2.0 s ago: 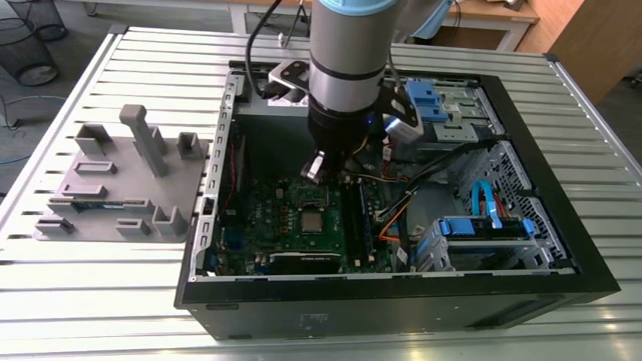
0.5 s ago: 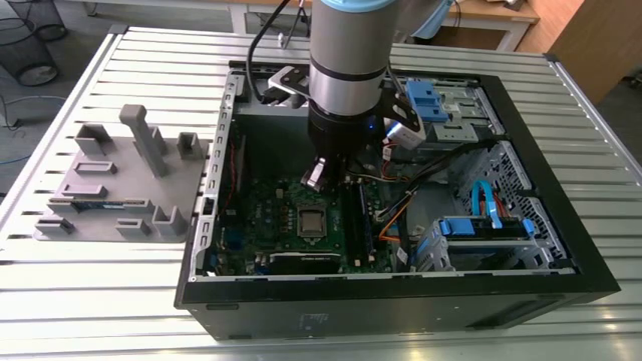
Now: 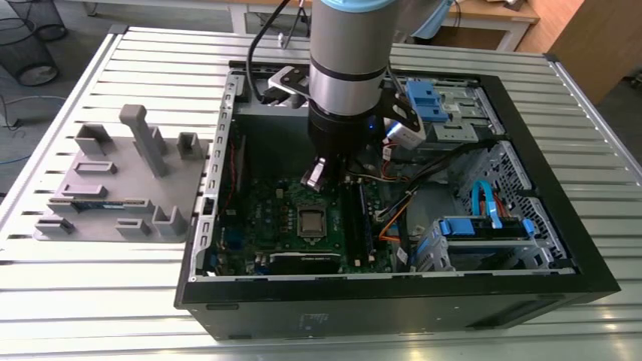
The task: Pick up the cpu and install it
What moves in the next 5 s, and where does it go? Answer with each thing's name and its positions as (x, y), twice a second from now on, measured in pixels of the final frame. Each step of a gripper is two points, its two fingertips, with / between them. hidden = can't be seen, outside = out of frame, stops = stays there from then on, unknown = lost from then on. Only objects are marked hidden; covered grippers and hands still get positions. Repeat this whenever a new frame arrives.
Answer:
gripper: (333, 197)/(333, 197) (332, 197)/(332, 198) (331, 198)/(331, 198) (328, 200)/(328, 201) (328, 201)/(327, 201) (327, 201)/(327, 201) (327, 201)/(327, 201) (327, 201)/(327, 202) (326, 204)/(326, 205) stops

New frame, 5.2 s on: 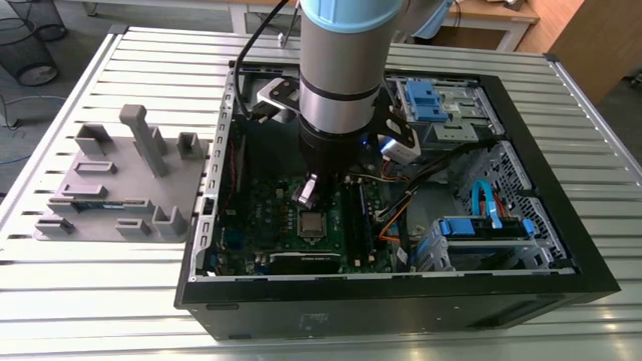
gripper: (326, 209)/(326, 209) (326, 209)/(326, 209) (316, 210)/(316, 210) (316, 210)/(316, 210) (316, 209)/(316, 209) (316, 205)/(316, 205) (317, 202)/(316, 202) stops

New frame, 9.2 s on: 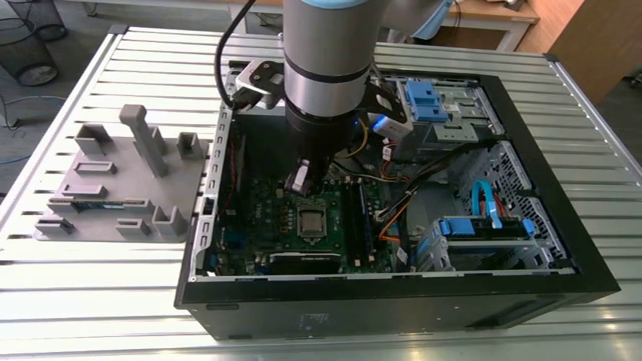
gripper: (316, 191)/(316, 191) (316, 190)/(316, 190) (317, 189)/(316, 189) (317, 187)/(316, 187) (317, 185)/(317, 185) (317, 185)/(317, 185) (317, 184)/(317, 184) (317, 181)/(317, 181) stops

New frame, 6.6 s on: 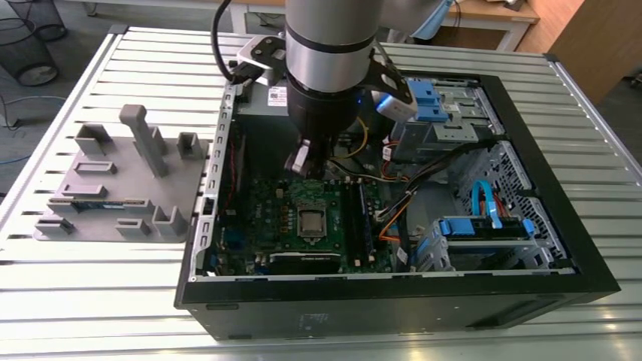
gripper: (318, 177)/(318, 177) (318, 174)/(318, 175) (321, 173)/(320, 173) (322, 170)/(322, 171) (323, 169)/(322, 170) (323, 169)/(322, 170) (325, 169)/(325, 170) (330, 169)/(330, 170) stops

